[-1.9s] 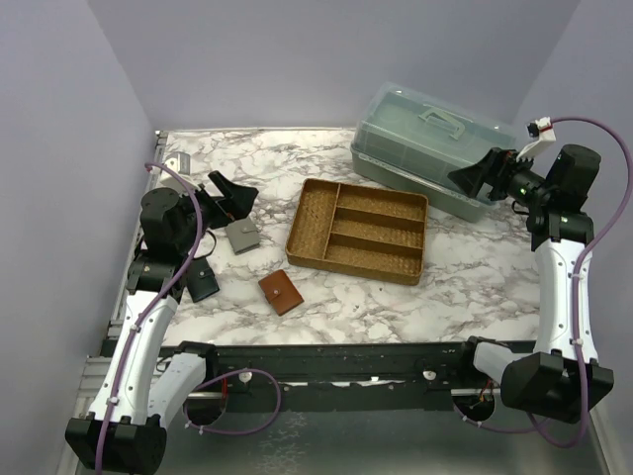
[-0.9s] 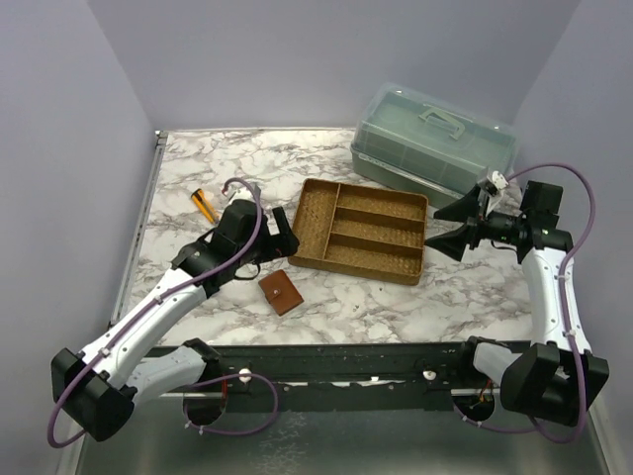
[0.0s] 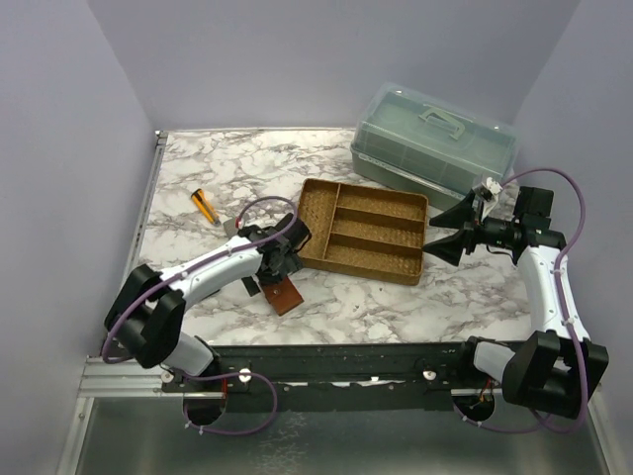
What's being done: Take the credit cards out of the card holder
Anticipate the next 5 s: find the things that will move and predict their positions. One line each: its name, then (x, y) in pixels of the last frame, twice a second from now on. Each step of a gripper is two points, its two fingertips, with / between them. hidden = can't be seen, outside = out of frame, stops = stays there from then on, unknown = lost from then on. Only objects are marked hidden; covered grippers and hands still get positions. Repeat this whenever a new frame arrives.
brown leather card holder: (281, 292) (281, 292) (280, 294) (280, 296) (282, 295) (287, 291) (292, 287) (301, 285) (302, 291) (301, 298) (299, 301)
robot's left gripper: (260, 289)/(290, 272) (265, 292)/(283, 283) (267, 292)/(279, 286) (264, 299)/(278, 292) (263, 303)/(280, 294) (273, 297)/(273, 297) (276, 290)/(276, 290) (301, 268)/(301, 268) (302, 286)/(302, 286) (288, 324)/(288, 324) (280, 333)/(280, 333)
robot's right gripper: (423, 245)/(431, 221) (423, 246)/(430, 221) (423, 246)/(430, 221) (423, 246)/(430, 221) (423, 246)/(430, 221) (422, 246)/(429, 222) (395, 267)/(392, 241) (354, 293)/(346, 267) (334, 306)/(327, 281) (325, 314)/(320, 288) (312, 300)/(314, 279)

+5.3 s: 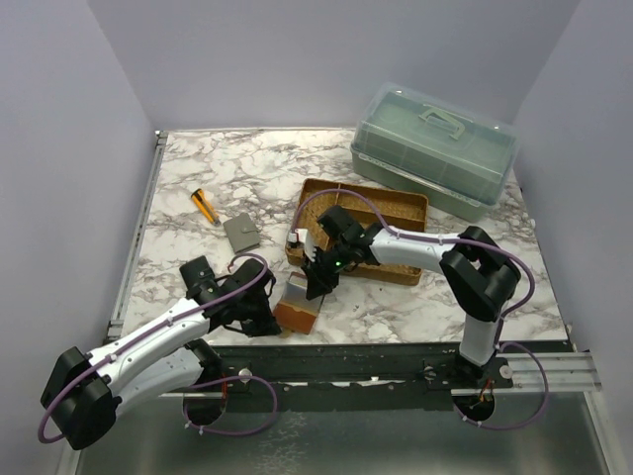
brown leather card holder: (299, 303) (307, 300) (315, 299) (316, 301) (314, 306) (314, 305) (314, 304) (318, 301) (323, 297) stops
robot's left gripper: (279, 331)/(279, 331) (286, 315)/(305, 303) (290, 295)/(304, 279) (282, 302)/(295, 286) (286, 303)/(296, 291) (299, 300)/(306, 292) (303, 302)/(309, 294) (304, 301)/(309, 294) (312, 293)/(316, 289) (309, 293)/(312, 291) (306, 295)/(310, 293)
robot's right gripper: (308, 296)/(308, 292) (325, 287)/(325, 287) (325, 299)/(325, 296) (319, 330)/(317, 312) (321, 345)/(316, 324) (320, 345)/(315, 323) (321, 344)/(316, 323) (328, 303)/(329, 286) (329, 296)/(338, 284) (336, 285)/(349, 272) (331, 289)/(341, 278)

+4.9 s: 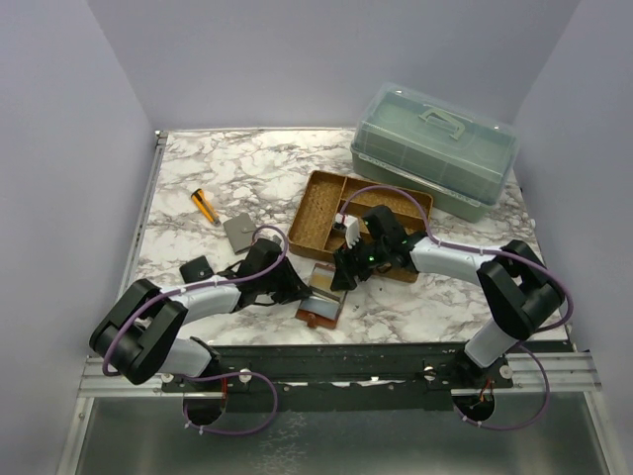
brown leather card holder: (322, 296) (322, 296) (327, 289) (329, 283) (324, 285) (322, 290) (321, 293) (321, 293) (322, 291) (319, 288) (318, 284)
gold credit card: (326, 281) (326, 283) (328, 280) (328, 277) (325, 280) (324, 283) (323, 284) (323, 281) (323, 277) (323, 273) (323, 268)
robot's left gripper: (306, 295)/(310, 293) (307, 295)/(310, 293) (299, 297)/(308, 292) (296, 277)/(307, 268) (310, 257)/(318, 245) (309, 278)/(315, 269) (304, 295)/(309, 287) (306, 290)/(312, 280) (309, 282)/(314, 273) (309, 278)/(312, 269) (309, 272)/(312, 263)
robot's right gripper: (331, 288)/(342, 276) (331, 290)/(337, 283) (330, 286)/(330, 286) (330, 281)/(330, 281) (325, 286)/(325, 286) (324, 288)/(324, 287) (324, 288)/(324, 288) (323, 286)/(323, 286) (324, 279)/(324, 279) (323, 277)/(323, 277) (326, 274)/(326, 274)

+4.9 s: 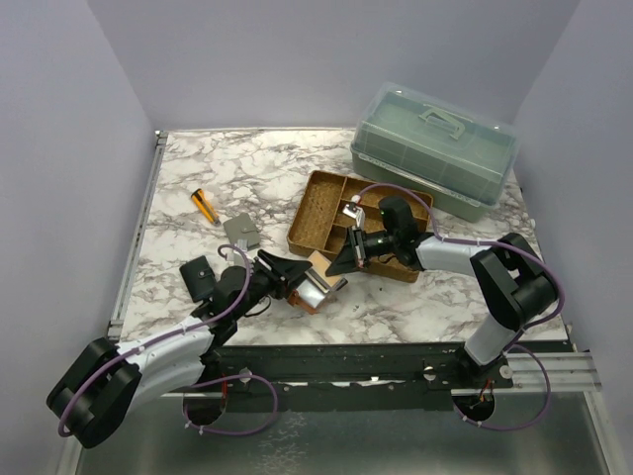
brown leather card holder: (318, 284) (319, 282) (318, 280) (314, 282) (311, 284) (318, 282) (323, 281) (330, 274) (336, 265) (350, 233) (370, 220)
gold credit card: (322, 268) (325, 267) (326, 267) (326, 273) (323, 280) (330, 281) (334, 279) (325, 274) (318, 270) (312, 247) (312, 220)
robot's left gripper: (309, 271)/(311, 263) (314, 269)/(316, 264) (318, 265)/(318, 265) (313, 270)/(313, 270) (315, 274)/(315, 274) (323, 274)/(323, 274) (325, 271)/(325, 271) (317, 265)/(317, 265) (311, 263)/(311, 263) (306, 241)/(306, 241) (309, 206)/(309, 206)
robot's right gripper: (326, 274)/(326, 274) (328, 273)/(329, 273) (330, 272)/(330, 272) (342, 271)/(338, 268) (346, 274)/(342, 267) (342, 278)/(336, 272) (342, 280)/(341, 279) (350, 275)/(348, 273) (356, 266)/(354, 265) (371, 233)/(372, 231) (390, 222)/(391, 220)

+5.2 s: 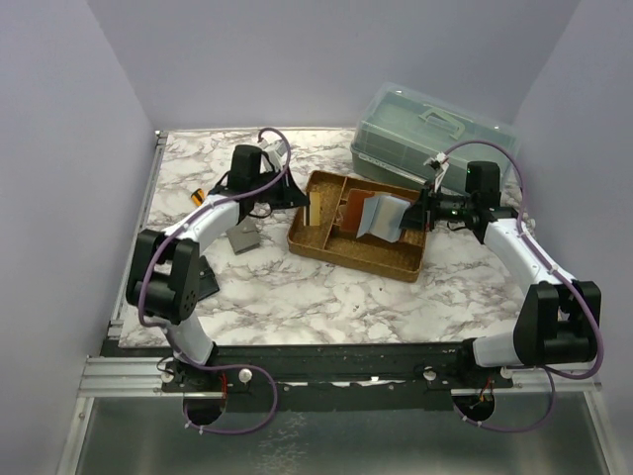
gold credit card: (313, 209) (317, 210) (323, 206) (324, 201) (324, 199) (325, 198) (321, 195) (315, 192) (312, 194) stops
robot's left gripper: (309, 201)/(309, 201) (316, 200)/(316, 200) (321, 197)/(321, 197) (322, 190)/(322, 190) (324, 189)/(324, 189) (324, 188)/(324, 188) (320, 183)/(320, 183) (316, 185)/(316, 185) (313, 182)/(313, 182) stops

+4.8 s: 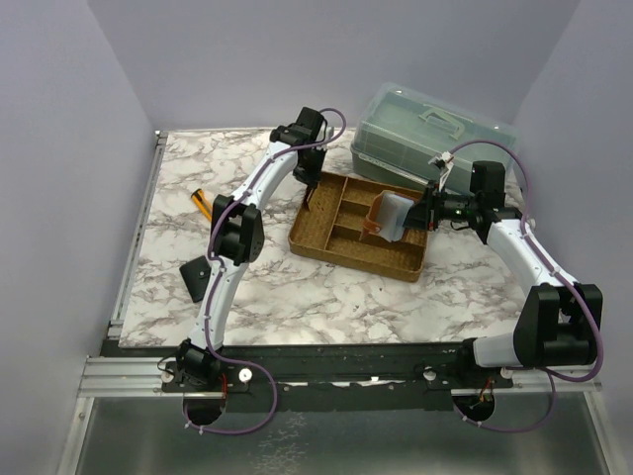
brown leather card holder: (391, 216) (392, 216) (393, 216) (390, 219) (379, 229) (372, 235) (370, 238) (368, 239) (365, 241) stops
robot's left gripper: (311, 186)/(313, 186) (308, 183)/(312, 183) (307, 172)/(310, 173) (295, 179)/(319, 181) (316, 213)/(334, 212) (372, 214)/(389, 219) (386, 237)/(407, 239) (376, 239)/(393, 238) (354, 241)/(370, 238) (343, 241)/(367, 237) (347, 247)/(373, 246)
robot's right gripper: (395, 220)/(396, 218) (395, 220)/(396, 218) (395, 220)/(396, 218) (395, 222)/(396, 220) (385, 232)/(386, 230) (371, 243)/(372, 241) (365, 246)/(367, 244) (365, 245)/(366, 244) (365, 245)/(366, 244) (363, 248)/(364, 246) (361, 249)/(363, 248)

